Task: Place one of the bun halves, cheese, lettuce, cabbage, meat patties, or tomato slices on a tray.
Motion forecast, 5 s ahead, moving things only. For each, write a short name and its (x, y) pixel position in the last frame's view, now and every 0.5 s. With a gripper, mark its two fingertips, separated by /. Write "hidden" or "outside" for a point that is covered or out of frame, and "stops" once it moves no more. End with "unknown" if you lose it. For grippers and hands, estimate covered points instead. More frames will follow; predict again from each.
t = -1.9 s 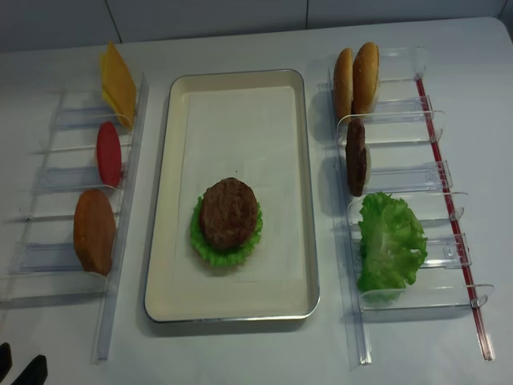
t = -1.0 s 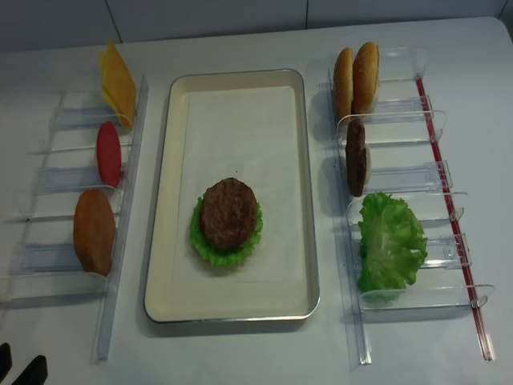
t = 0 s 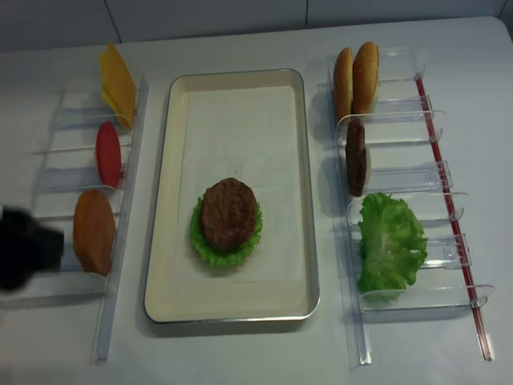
orange cheese slice: (120, 86) (120, 86) (120, 86) (120, 86) (120, 87) (120, 87) (118, 86) (111, 76) (129, 100) (195, 166) (211, 184)
black gripper: (46, 239)/(61, 258) (63, 83)/(84, 89) (85, 63)/(109, 62) (99, 66)/(122, 64) (102, 68)/(123, 67) (107, 75)/(121, 75) (107, 69)/(112, 69) (99, 63)/(104, 64) (116, 86)/(121, 88) (182, 157)/(185, 160) (197, 177)/(200, 179)

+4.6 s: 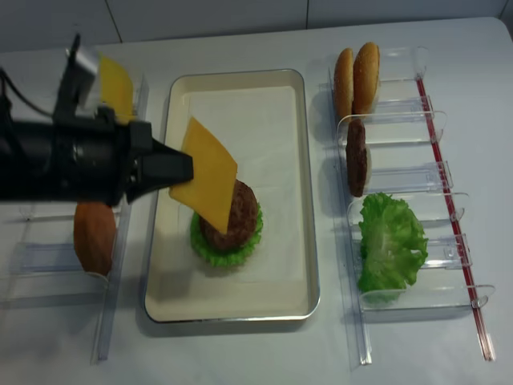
orange cheese slice: (204, 175) (213, 185) (222, 195) (230, 205) (227, 205) (225, 210) stops
black gripper: (191, 166)/(193, 169) (198, 179)/(201, 180) (206, 192)/(208, 191) (213, 205)/(215, 202) (208, 209)/(211, 206) (208, 212)/(211, 208) (208, 216)/(214, 208) (189, 215)/(200, 207) (170, 214)/(186, 207) (151, 213)/(172, 207) (105, 183)/(130, 182)

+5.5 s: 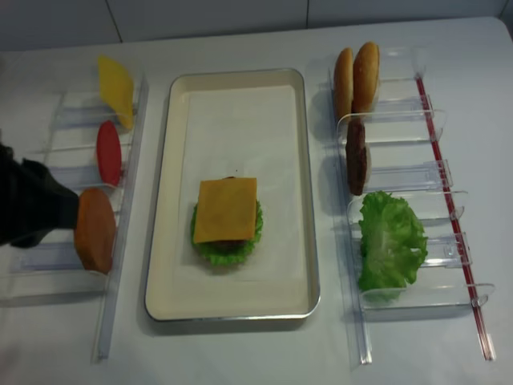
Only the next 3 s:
black gripper: (54, 217)/(78, 218) (2, 276)/(32, 288) (3, 327)/(33, 341) (5, 362)/(35, 378) (10, 356)/(40, 372) (15, 350)/(44, 365) (18, 347)/(46, 362)

